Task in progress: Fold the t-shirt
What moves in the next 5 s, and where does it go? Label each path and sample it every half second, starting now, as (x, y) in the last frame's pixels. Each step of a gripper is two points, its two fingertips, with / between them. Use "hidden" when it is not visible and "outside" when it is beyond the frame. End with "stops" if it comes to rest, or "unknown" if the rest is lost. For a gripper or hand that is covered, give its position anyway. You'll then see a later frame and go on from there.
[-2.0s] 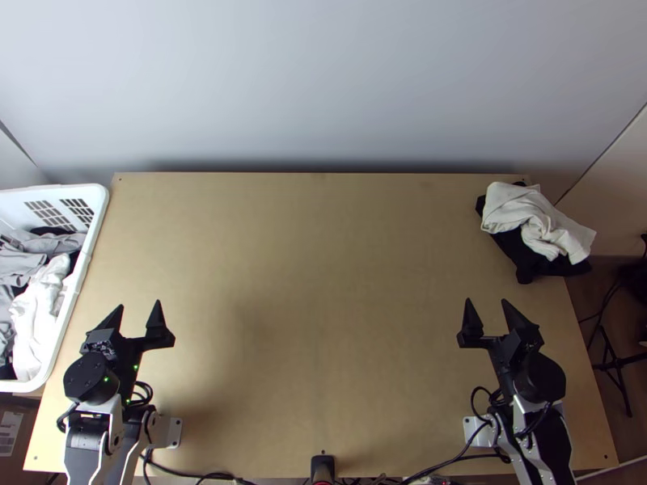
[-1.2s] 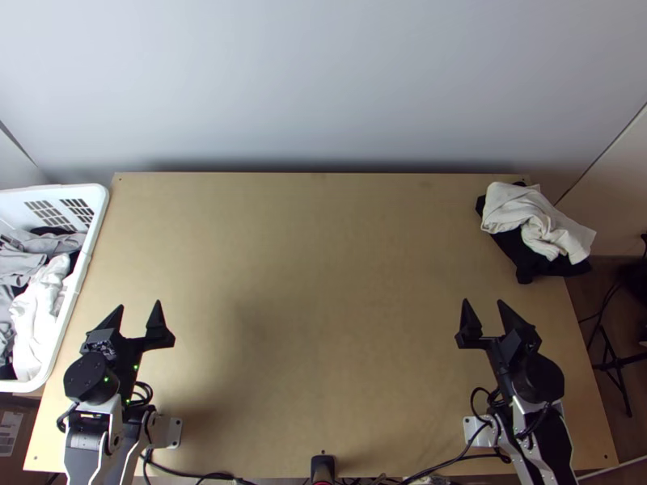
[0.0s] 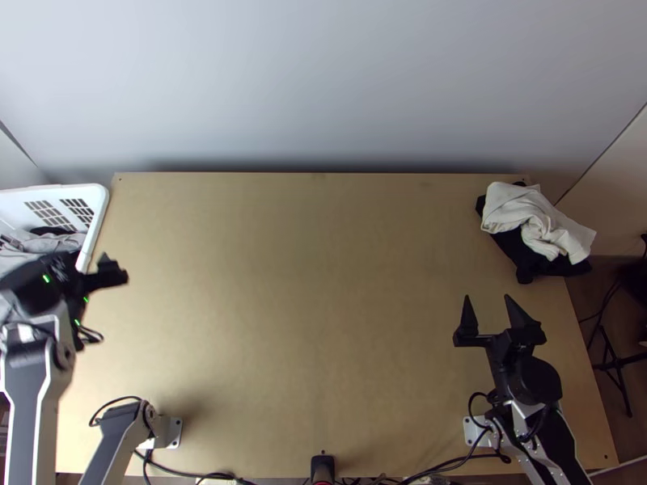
white McLaren t-shirt: (37, 315) (37, 315) (37, 315) (37, 315) (37, 315) (35, 313) (28, 300) (29, 270) (33, 235) (107, 184) (217, 250)
robot's left gripper: (63, 262)/(109, 255) (9, 241)/(52, 226) outside/(31, 238) outside/(31, 272) (19, 318)/(45, 302) (32, 321)/(37, 318) (2, 289)/(2, 289) outside outside (48, 48)/(48, 48) (270, 167)/(270, 167)
robot's right gripper: (463, 295)/(505, 294) (462, 296)/(504, 294) (470, 288)/(516, 283) (472, 253)/(522, 248) (470, 229)/(522, 226) (469, 226)/(520, 224) (465, 224)/(518, 214) (464, 225)/(517, 210) (483, 224)/(541, 210) (497, 233)/(556, 214) (506, 234)/(565, 216)

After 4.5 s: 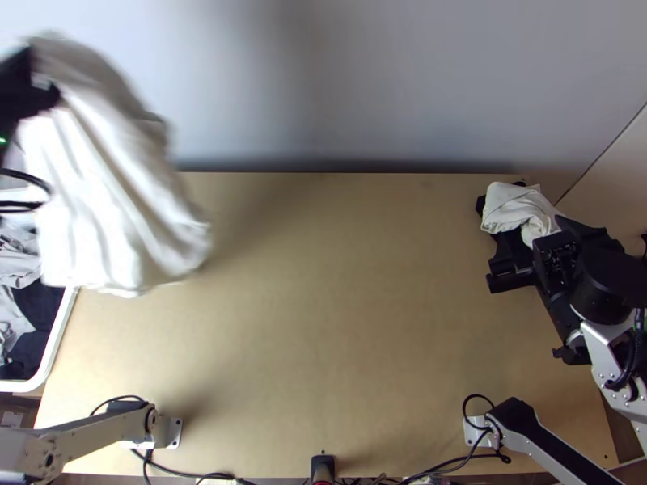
white McLaren t-shirt: (107, 184) (217, 250) (328, 315) (321, 329) (321, 329) (321, 329) (321, 329) (321, 329) (321, 329) (320, 327) (319, 323)
robot's left gripper: (48, 48)/(48, 48) (270, 167)/(270, 167) (339, 288)/(339, 288) (328, 291)/(349, 323) (251, 264)/(279, 289) (226, 258)/(256, 275) (233, 266)/(259, 282) (250, 282)/(251, 283) (247, 271)/(247, 271) (243, 266)/(243, 266) (239, 263)/(239, 263)
robot's right gripper: (497, 233)/(556, 214) (506, 234)/(565, 216) (511, 233)/(571, 219) (488, 252)/(541, 235) (434, 287)/(473, 265) (408, 281)/(443, 260) (407, 283)/(441, 263) (410, 289)/(444, 269) (400, 323)/(430, 301) (373, 323)/(397, 308) (376, 318)/(380, 315)

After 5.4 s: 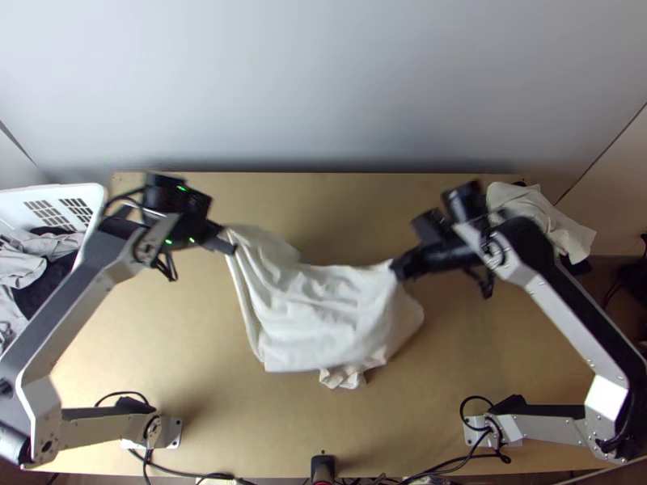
white McLaren t-shirt: (319, 307) (314, 230) (300, 177) (306, 167) (339, 262) (339, 271) (339, 280) (339, 274) (342, 278) stops
robot's left gripper: (221, 228)/(221, 228) (161, 137)/(161, 137) (47, 64)/(47, 64) outside (51, 200)/(51, 200) (153, 248)/(153, 248) (213, 227)/(213, 227) (249, 188)/(249, 188) (256, 192)/(268, 196) (225, 221)/(250, 230) (215, 262)/(239, 269)
robot's right gripper: (387, 268)/(388, 268) (424, 179)/(425, 179) (493, 110)/(494, 109) (618, 70)/(620, 69) (548, 125)/(549, 124) (410, 172)/(411, 171) (406, 164)/(406, 163) (433, 162)/(434, 161) (428, 173)/(447, 168) (427, 174)/(463, 166) (425, 201)/(463, 192)

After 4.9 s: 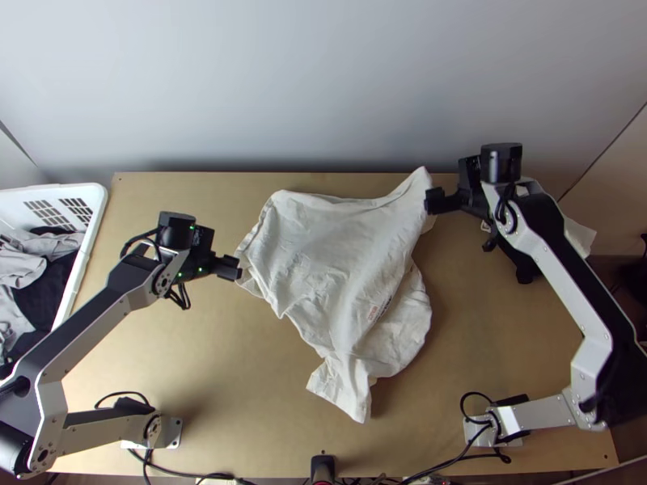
white McLaren t-shirt: (344, 280) (344, 280) (344, 280) (344, 280) (343, 280) (342, 276) (341, 265) (339, 254) (330, 238) (309, 215) (288, 192)
robot's left gripper: (214, 255)/(239, 263) (223, 275)/(245, 282) (241, 280)/(242, 280) (244, 273)/(244, 273) (236, 269)/(236, 269) (233, 270)/(233, 270) (230, 267)/(230, 267) (217, 242)/(217, 242) (181, 215)/(181, 215) (121, 171)/(121, 171) (26, 125)/(26, 125)
robot's right gripper: (427, 191)/(466, 183) (414, 246)/(451, 230) (387, 325)/(412, 294) (371, 380)/(384, 340) (370, 420)/(369, 375) (362, 421)/(358, 378) (357, 385)/(357, 383) (361, 310)/(361, 310) (408, 237)/(408, 236) (460, 175)/(461, 175) (519, 98)/(519, 98)

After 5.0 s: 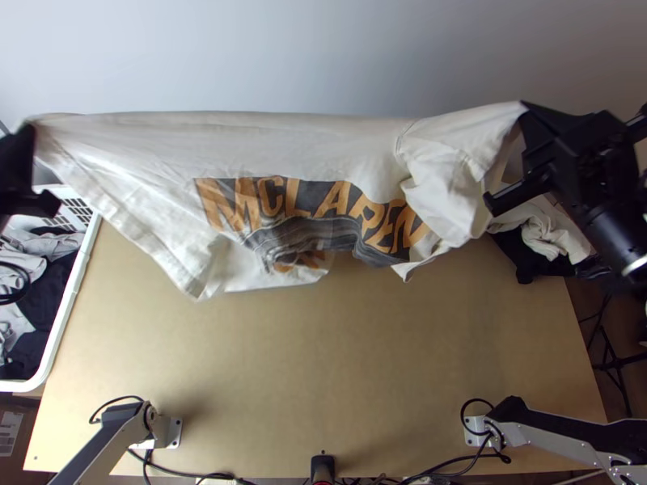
white McLaren t-shirt: (288, 192) (294, 207) (305, 236) (312, 267) (291, 290) (290, 286) (296, 277) (298, 270) (298, 270) (297, 273) (297, 275)
robot's left gripper: (26, 125)/(26, 125) outside outside outside outside (89, 196)/(89, 196) (142, 179)/(142, 179) (170, 174)/(170, 174) (186, 175)/(186, 175) (199, 178)/(199, 178) (184, 176)/(209, 175)
robot's right gripper: (519, 98)/(519, 98) (577, 54)/(577, 54) (637, 108)/(638, 107) outside (585, 196)/(586, 196) (447, 215)/(447, 215) (426, 167)/(426, 167) (407, 153)/(407, 153) (395, 165)/(395, 165) (386, 178)/(397, 176) (392, 167)/(421, 163)

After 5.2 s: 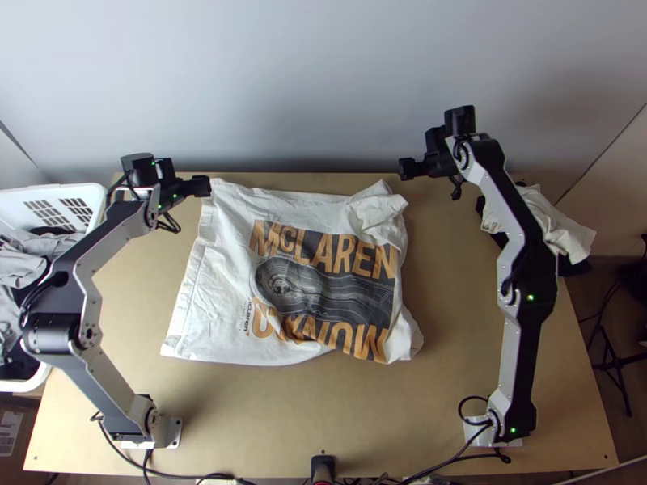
robot's left gripper: (182, 180)/(210, 178) (181, 196)/(210, 195) (185, 206)/(213, 205) (185, 210)/(213, 209) (185, 225)/(213, 224) (185, 230)/(214, 230) (184, 251)/(214, 255) (176, 283)/(207, 289) (175, 293)/(206, 299) (173, 301)/(204, 307) (174, 303)/(204, 309)
robot's right gripper: (396, 170)/(426, 167) (385, 202)/(415, 196) (381, 208)/(407, 202) (388, 184)/(388, 184) (382, 161)/(383, 160) (373, 153)/(398, 146) (384, 164)/(417, 155) (396, 227)/(430, 214) (407, 326)/(436, 303) (404, 368)/(427, 342) (404, 345)/(406, 342)

